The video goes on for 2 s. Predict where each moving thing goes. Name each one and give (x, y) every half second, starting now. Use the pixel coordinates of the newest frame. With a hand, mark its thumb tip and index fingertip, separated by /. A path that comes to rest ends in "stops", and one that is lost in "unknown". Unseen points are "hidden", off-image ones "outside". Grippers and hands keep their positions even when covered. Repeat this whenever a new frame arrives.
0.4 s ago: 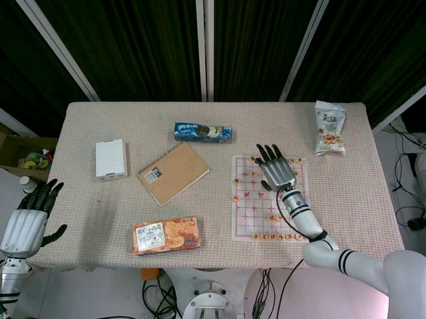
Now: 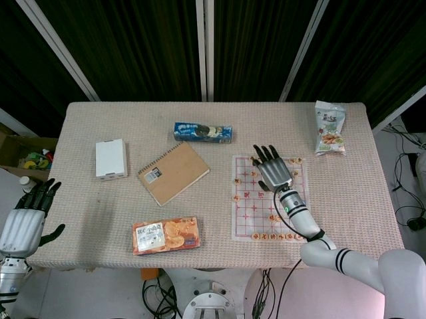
right robot hand: (260, 181)/(254, 161) (254, 180)/(250, 166) (253, 178)/(250, 167) (253, 174)/(250, 164) (252, 172)/(248, 160)

